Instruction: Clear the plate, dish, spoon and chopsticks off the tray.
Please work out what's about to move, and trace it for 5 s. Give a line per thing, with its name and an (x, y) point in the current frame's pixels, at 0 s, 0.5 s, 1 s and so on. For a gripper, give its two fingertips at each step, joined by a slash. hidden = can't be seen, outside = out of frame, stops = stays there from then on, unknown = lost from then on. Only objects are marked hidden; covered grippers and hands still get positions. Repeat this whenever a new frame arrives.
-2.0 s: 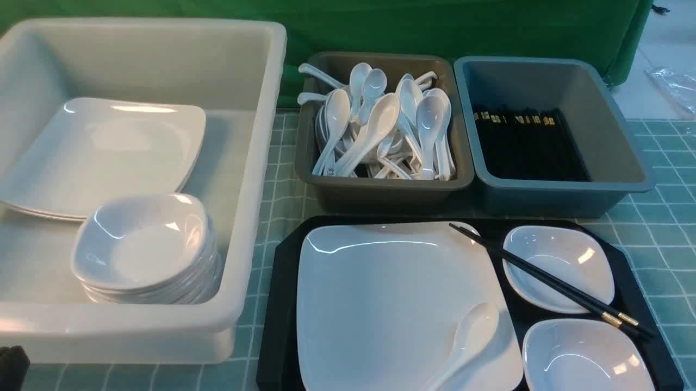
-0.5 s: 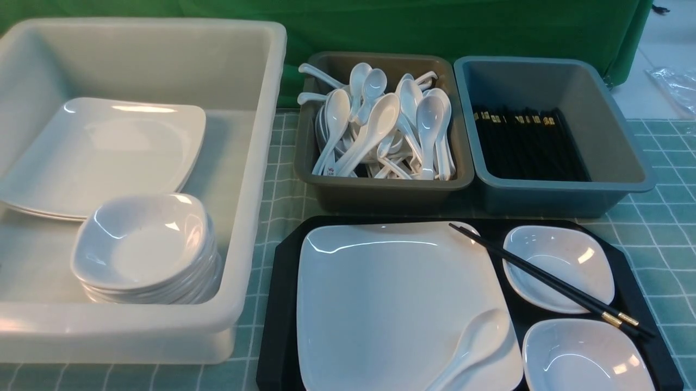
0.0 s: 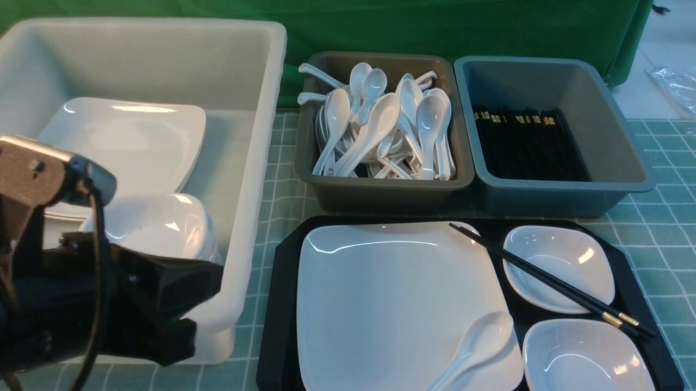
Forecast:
pair of black chopsticks: (552, 280) (552, 280) (552, 280) (552, 280) (552, 280) (554, 280) (569, 279) (561, 202) (533, 113) (532, 147) (532, 147)
robot's left gripper: (206, 276)/(208, 277) (238, 263)/(240, 264) (237, 263)/(239, 263) (239, 278)/(241, 279) (213, 275)/(215, 276) (212, 275)/(214, 276) (212, 275)/(214, 276) (202, 225)/(204, 226) (199, 216)/(201, 218) (203, 235)/(205, 236) (205, 236)/(207, 237)
robot's right gripper: outside outside outside (627, 311)/(648, 302) (569, 282)/(590, 266) (548, 292)/(570, 276) (553, 297)/(559, 291) (551, 137)/(561, 133) (529, 102)/(553, 102) (580, 170)/(601, 163) outside

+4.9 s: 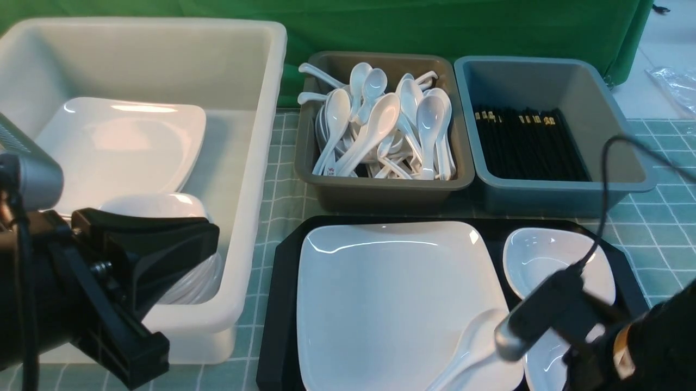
small white dish: (587, 365) (587, 365) (600, 361) (398, 192) (215, 187) (134, 233) stops
small white dish: (559, 272) (559, 272) (552, 258) (552, 258) (552, 258) (552, 258) (552, 258) (552, 258) (553, 257) (513, 233) (311, 153)
robot's left gripper: (205, 236)/(207, 237) (207, 241)/(208, 242) (208, 245)/(209, 246) (105, 262)/(107, 264) outside outside outside (44, 282)/(46, 284) (48, 284)/(50, 286) (49, 287)/(51, 289) (28, 277)/(30, 279)
robot's right gripper: outside/(578, 390) outside/(562, 380) outside (409, 218)/(413, 211) (134, 216)/(136, 208) (123, 281)/(130, 241) (287, 222)/(293, 194) (537, 313)/(555, 278) (532, 305)/(549, 278) (533, 288)/(539, 277) (415, 191)/(418, 185)

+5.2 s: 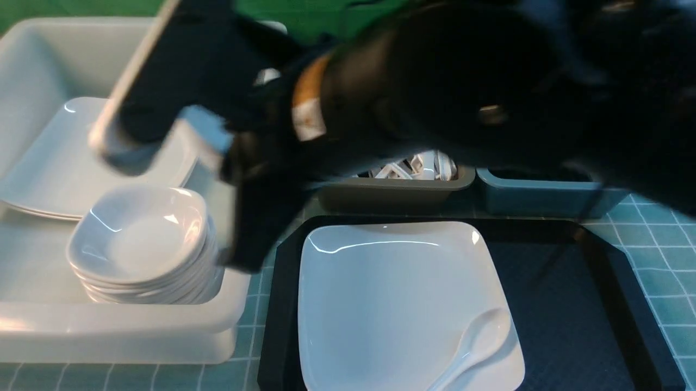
small white dish: (231, 122) (184, 175) (138, 229) (138, 229) hidden hidden hidden (138, 229) stops
white soup spoon: (471, 350) (471, 350) (471, 350) (471, 350) (471, 350) (456, 339) (442, 328) (409, 252) (360, 113) stops
robot's left gripper: outside outside outside (131, 317)/(133, 319) (360, 351)/(361, 353) (444, 357)/(466, 386) (437, 364)/(441, 370) (431, 176)/(434, 178) (346, 79)/(375, 89) (366, 169)/(368, 172) (315, 354)/outside
robot's right gripper: (241, 176)/(244, 169) (112, 256)/(117, 234) (182, 279)/(196, 225) (495, 292)/(510, 272) (687, 370)/outside outside outside outside outside outside outside

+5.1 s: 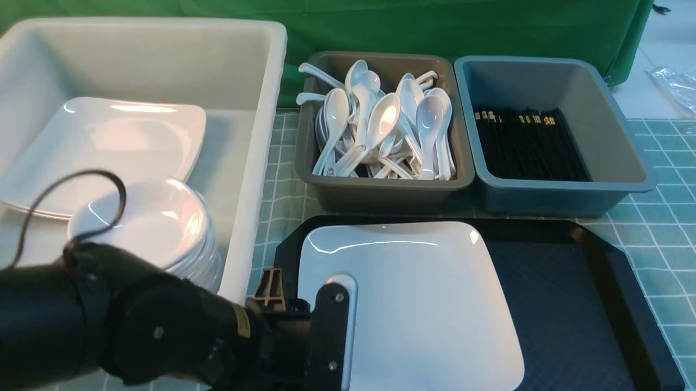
white square plate: (406, 313) (410, 309) (411, 301) (417, 320) (435, 305) (338, 177) (129, 102) (92, 138) (97, 147) (101, 152) (103, 153)
robot's left gripper: (314, 347)/outside (321, 352)/outside (329, 350)/(325, 380) outside (335, 389)/outside (293, 191)/(294, 198) (135, 104)/(137, 107) (131, 138)/(132, 140) (138, 144)/(142, 155) (120, 113)/(156, 158) (157, 177)/(158, 178)
robot's right gripper: outside outside outside outside outside outside (692, 242)/(694, 241) outside (689, 289)/(691, 287) (686, 295)/(688, 294) (687, 300)/(689, 299)

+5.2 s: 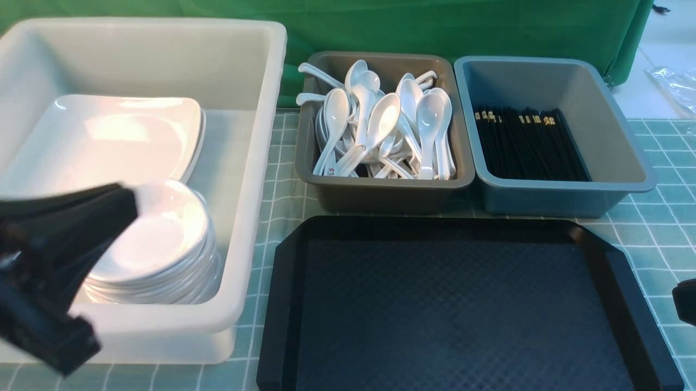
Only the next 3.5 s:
robot's left gripper: (114, 208)/(115, 209) (111, 290)/(112, 290) (126, 333)/(128, 334) (126, 332)/(127, 333) (126, 332)/(127, 333) (70, 302)/(71, 302) (25, 362)/(26, 362) (23, 362)/(25, 362)
robot's right gripper: (688, 300)/(690, 298) (687, 300)/(692, 296) outside outside outside outside stops

